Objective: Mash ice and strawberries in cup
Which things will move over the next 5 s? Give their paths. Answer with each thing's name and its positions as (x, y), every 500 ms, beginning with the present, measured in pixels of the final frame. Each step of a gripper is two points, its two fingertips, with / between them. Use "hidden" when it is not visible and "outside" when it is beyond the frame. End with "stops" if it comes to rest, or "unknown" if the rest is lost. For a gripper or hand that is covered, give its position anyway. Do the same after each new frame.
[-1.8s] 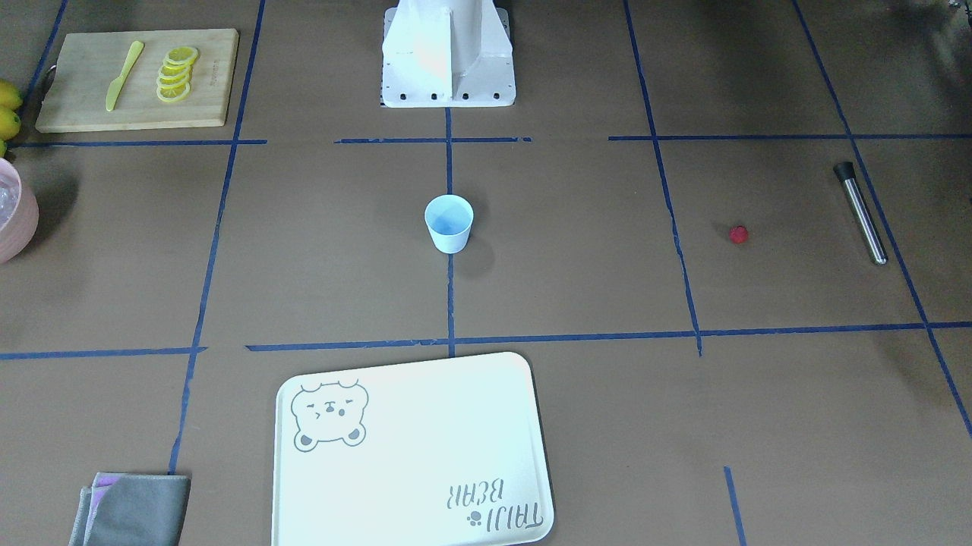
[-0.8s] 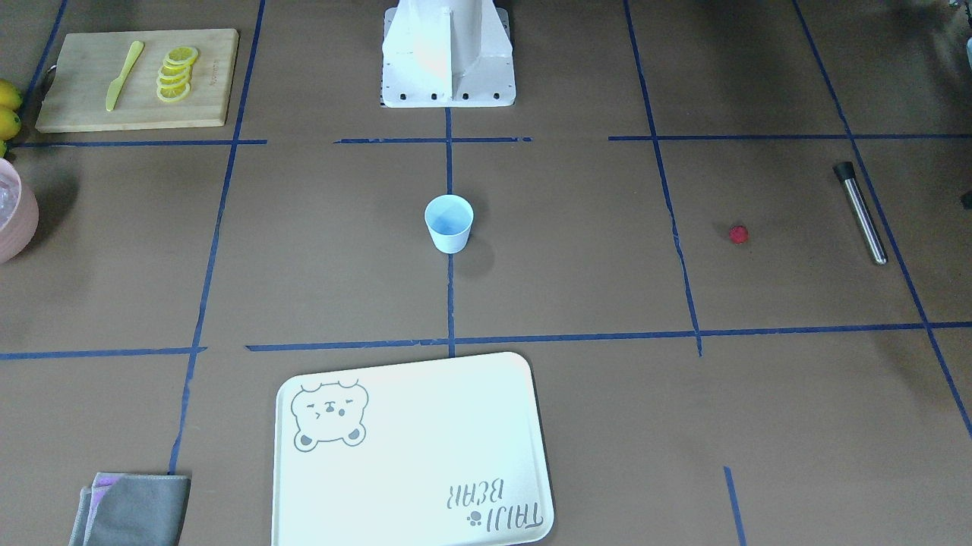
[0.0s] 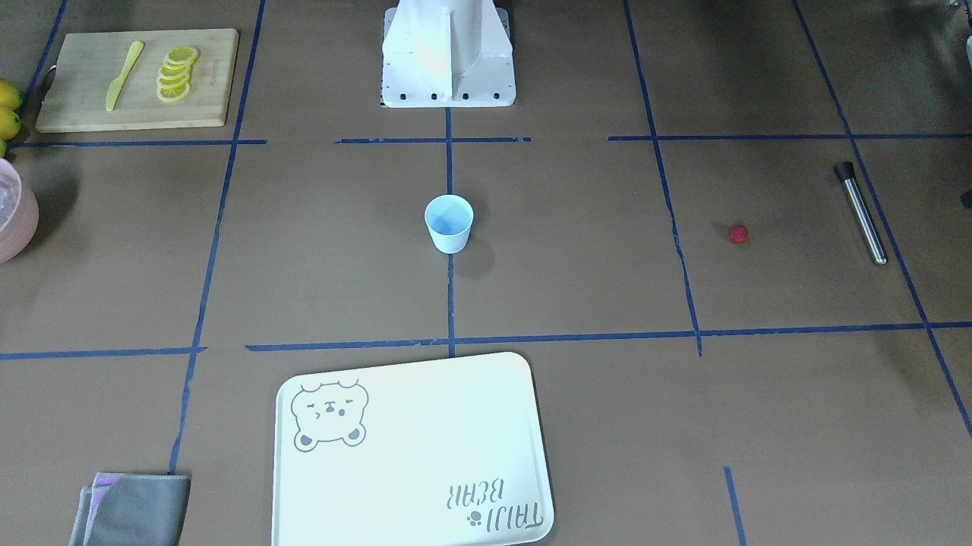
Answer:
robot's right gripper: outside outside outside outside outside outside (8, 156)/outside (169, 165)/(159, 163) (369, 179)/(358, 175) (453, 195)/(443, 190) (464, 202)/(444, 193)

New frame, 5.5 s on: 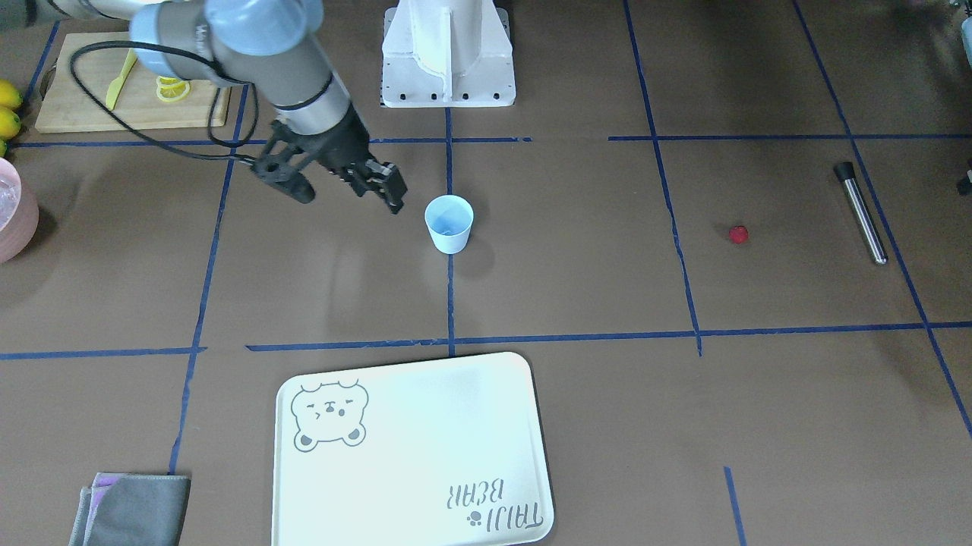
robot's right gripper: (400, 211)/(368, 195) (183, 216)/(143, 206) (9, 212)/outside outside outside outside outside outside outside outside (168, 180)/(153, 181)

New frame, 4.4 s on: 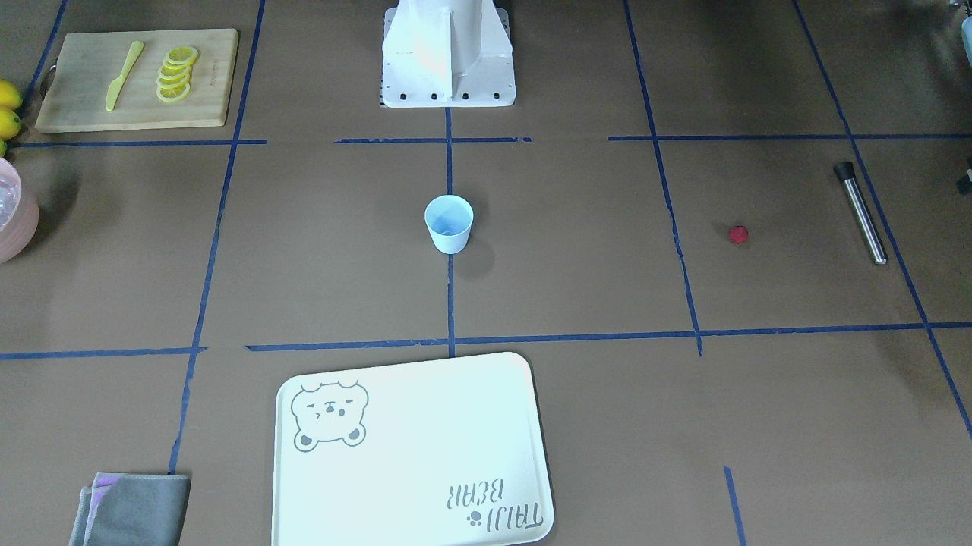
clear ice cube: hidden hidden (249, 185) (337, 194) (426, 204) (448, 212) (450, 219) stops
robot's right gripper: outside (123, 178)/(108, 179) (282, 180)/(269, 180) (403, 196)/(389, 194) (451, 208)/(438, 206) (457, 207)/(442, 205) (459, 209)/(427, 204) (328, 220)/(279, 210) (92, 210)/(38, 210) outside outside

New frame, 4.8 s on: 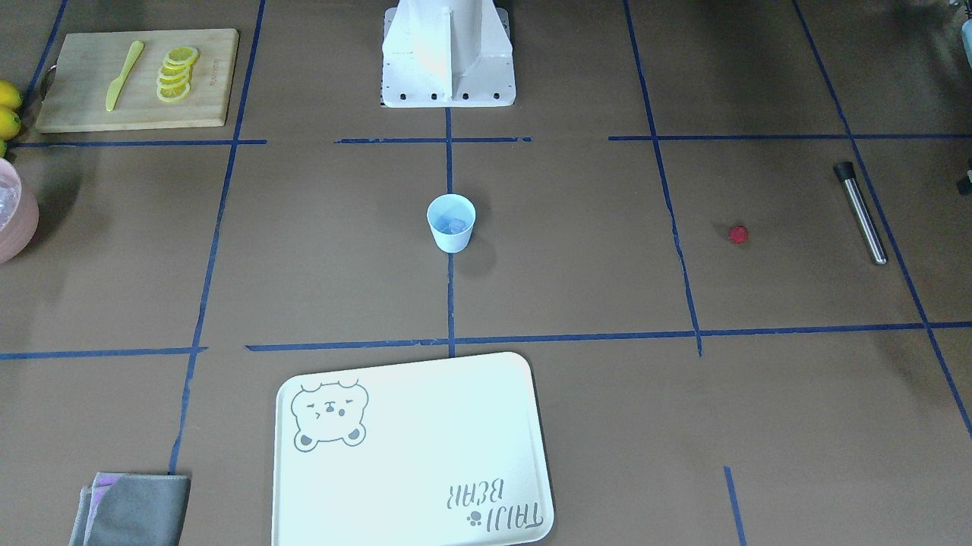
clear ice cube: hidden hidden hidden hidden hidden hidden hidden hidden (389, 185) (448, 204) (450, 224)
robot's right gripper: outside outside outside outside outside outside (49, 164)/(34, 165) (249, 166)/(235, 165) (418, 187)/(405, 185) (460, 205)/(447, 202) (467, 210)/(436, 201)

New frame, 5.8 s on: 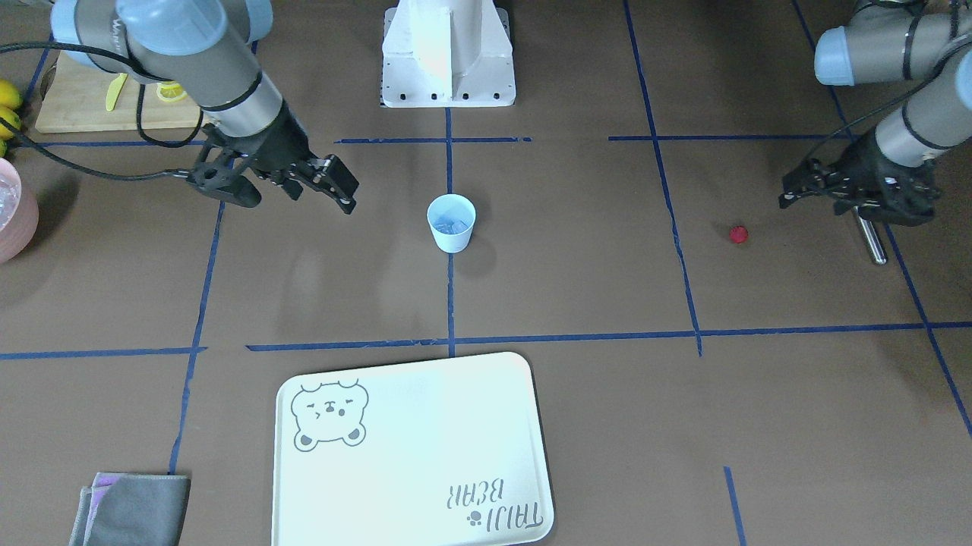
red strawberry: (738, 234) (738, 234) (738, 234) (734, 234) (726, 234) (656, 223) (567, 210) (478, 197) (450, 209) (451, 220) (451, 220)
robot's left gripper: (836, 216)/(786, 210) (783, 224)/(733, 222) (771, 239)/(723, 237) (759, 245)/(717, 242) (735, 246)/(720, 245) (647, 229)/(631, 226) (501, 180)/(484, 175) (451, 197)/(434, 192) (451, 213)/(433, 209) (479, 214)/(437, 203) (598, 225)/(560, 216)
robot's right gripper: (353, 211)/(305, 198) (305, 212)/(255, 201) (304, 211)/(254, 200) (304, 211)/(254, 200) (303, 210)/(252, 199) (277, 204)/(228, 192) (265, 203)/(216, 190) (265, 203)/(216, 190) (265, 203)/(216, 190) (264, 203)/(215, 191) (210, 209)/(159, 196)

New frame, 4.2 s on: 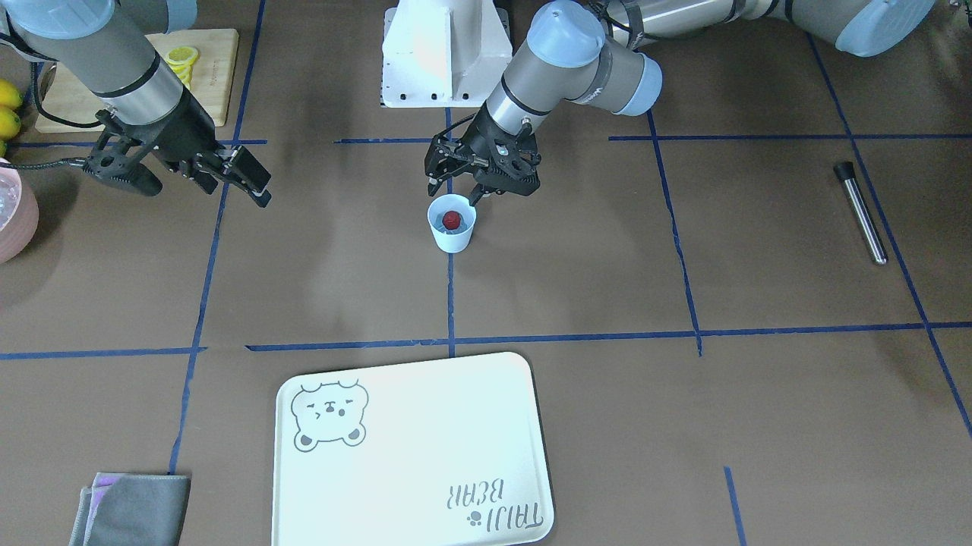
steel muddler with black tip: (861, 212) (861, 212) (861, 212) (861, 212) (861, 212) (861, 212) (861, 212) (861, 212) (861, 212) (817, 213) (762, 215)
robot's left gripper: (459, 213)/(428, 205) (518, 213)/(479, 203) (694, 237)/(655, 228) (858, 248)/(817, 243) (902, 250)/(862, 250) (904, 251)/(864, 253) (903, 250)/(864, 253) (896, 250)/(858, 253) (880, 249)/(847, 250) (866, 251)/(852, 252) (815, 262)/(800, 259)
robot's right gripper: (265, 203)/(216, 190) (251, 205)/(202, 191) (174, 211)/(122, 199) (104, 197)/(48, 187) (85, 193)/(29, 184) stops

